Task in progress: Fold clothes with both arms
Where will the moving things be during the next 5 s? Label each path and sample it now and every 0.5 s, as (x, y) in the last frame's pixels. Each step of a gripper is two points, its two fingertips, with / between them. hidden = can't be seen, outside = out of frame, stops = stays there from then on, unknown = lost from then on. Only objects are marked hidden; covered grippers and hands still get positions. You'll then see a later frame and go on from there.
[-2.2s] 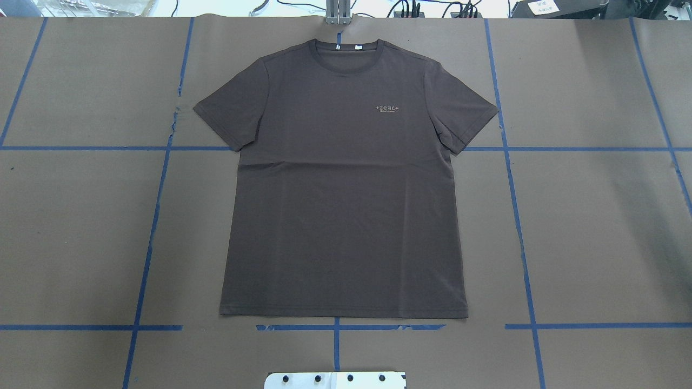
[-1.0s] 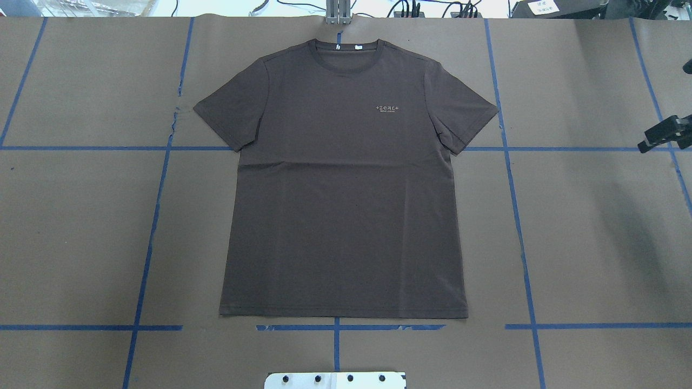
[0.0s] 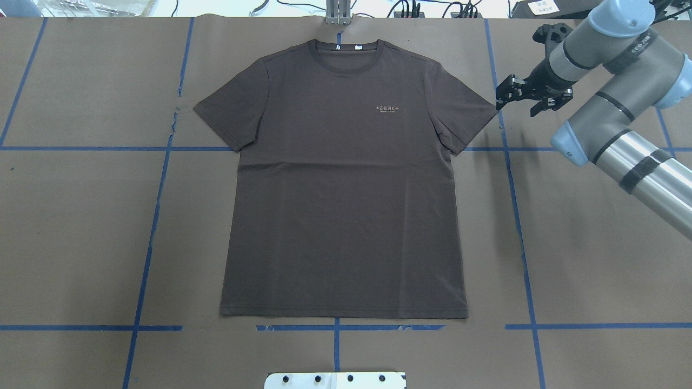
robot's left gripper: outside outside outside outside outside outside outside outside outside (86, 105)/(124, 103) (166, 104)/(201, 99)
robot's right gripper: (498, 109)/(530, 114) (481, 109)/(509, 114) (479, 111)/(503, 116) (482, 112)/(498, 115) (488, 110)/(488, 110) (447, 95)/(447, 95) (408, 97)/(409, 97) (398, 92)/(408, 95) (395, 99)/(428, 109) (470, 102)/(505, 118) (514, 111)/(549, 125)

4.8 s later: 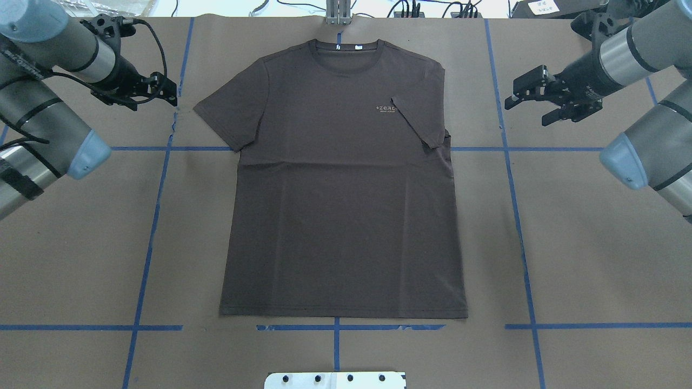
robot's left gripper: (140, 107)/(177, 103) (181, 101)/(214, 98) (188, 105)/(218, 102) (193, 108)/(215, 106) (216, 99)/(217, 99) (250, 95)/(251, 94) (273, 97)/(274, 97) (286, 104)/(286, 104) (288, 108)/(304, 103) (280, 135)/(305, 125) (265, 148)/(289, 138)
robot's right gripper: (505, 106)/(539, 121) (522, 115)/(556, 128) (527, 118)/(561, 129) (528, 116)/(562, 128) (529, 115)/(563, 127) (531, 118)/(565, 130) (534, 120)/(568, 131) (533, 118)/(567, 130) (517, 122)/(551, 133) (465, 208)/(502, 223) (440, 296)/(473, 314)

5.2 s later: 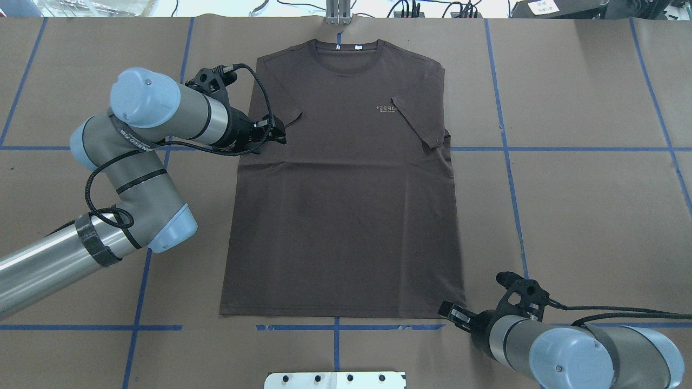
robot's left gripper: (261, 150)/(285, 140) (259, 150)/(283, 141) (258, 151)/(282, 142) (255, 152)/(279, 142) (235, 191)/(260, 179) (221, 296)/(249, 281) (218, 325)/(244, 312) (220, 326)/(242, 314) (218, 320)/(239, 310) stops
robot's right gripper: (443, 310)/(474, 328) (451, 317)/(472, 328) (456, 317)/(471, 325) (465, 318)/(465, 318) (461, 314)/(461, 314) (459, 312)/(460, 312) (460, 312)/(460, 312) (461, 311)/(461, 311) stops

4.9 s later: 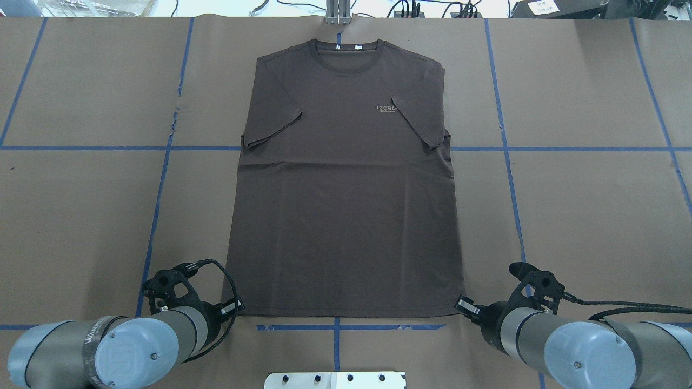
dark brown T-shirt: (345, 184) (345, 184) (345, 184) (345, 184) (345, 184) (347, 187) (353, 213) (354, 217) (352, 192) (350, 160) (350, 147)
robot's left gripper: (218, 316)/(235, 307) (220, 314)/(233, 307) (220, 313)/(232, 308) (220, 315)/(231, 309) (223, 315)/(229, 312) (233, 312)/(233, 312) (228, 335)/(229, 334) (223, 335)/(224, 334) (247, 228)/(248, 228) (243, 115)/(244, 115) (239, 87)/(240, 87)
robot's right gripper: (465, 311)/(465, 311) (466, 312)/(466, 312) (466, 312)/(466, 312) (465, 312)/(466, 312) (466, 312)/(466, 312) (467, 313)/(468, 313) (485, 346)/(485, 346) (495, 329)/(495, 329) (477, 232)/(478, 232) (470, 136)/(470, 136) (466, 99)/(466, 99)

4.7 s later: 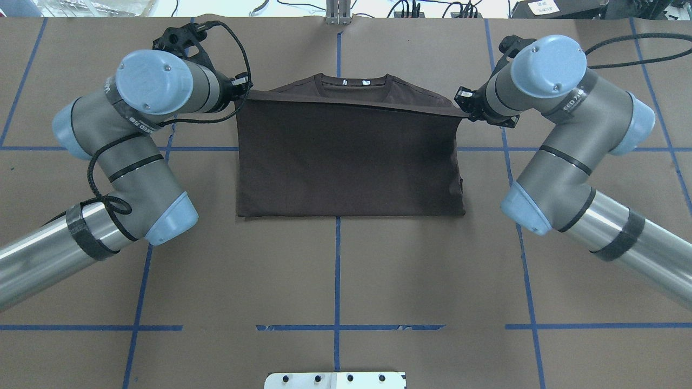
dark brown T-shirt: (349, 150) (350, 145) (352, 145) (354, 145) (355, 144) (355, 144) (355, 144) (355, 144) (355, 144) (353, 144) (366, 173)
robot's left gripper: (236, 97)/(237, 96) (243, 87)/(243, 87) (254, 83)/(254, 83) (253, 83)/(259, 81) (244, 85)/(260, 77) (236, 101)/(252, 92) (234, 104)/(250, 95) stops
robot's right gripper: (472, 118)/(472, 118) (464, 97)/(464, 97) (465, 101)/(466, 101) (468, 103)/(468, 103) (460, 98)/(469, 102) (461, 131)/(481, 143) (449, 187)/(467, 202) (450, 190)/(468, 203) (451, 190)/(467, 202) (456, 194)/(457, 194) (461, 225)/(461, 226)

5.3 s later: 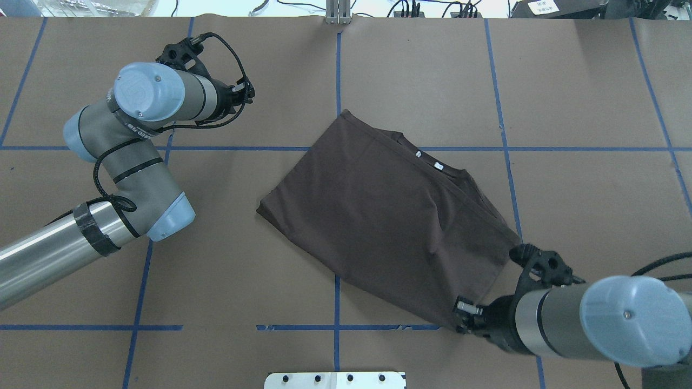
dark brown T-shirt: (388, 220) (401, 257) (402, 260) (402, 260) (402, 260) (388, 251) (347, 223) (303, 179) (297, 162) stops
robot's left gripper: (235, 110)/(250, 100) (249, 125)/(265, 112) (260, 216)/(276, 205) (267, 236)/(282, 227) (270, 227)/(281, 220) (272, 217)/(272, 216) (236, 147)/(236, 147) (230, 75)/(230, 75) (244, 51)/(245, 50) (230, 67)/(240, 59) (226, 72)/(237, 64)
robot's right gripper: (461, 320)/(461, 320) outside (449, 309)/(492, 335) (463, 269)/(503, 298) (466, 267)/(506, 296) (466, 265)/(506, 294) (466, 258)/(505, 288) (466, 253)/(506, 283) (427, 245)/(464, 275) (362, 250)/(391, 278) (341, 243)/(363, 265)

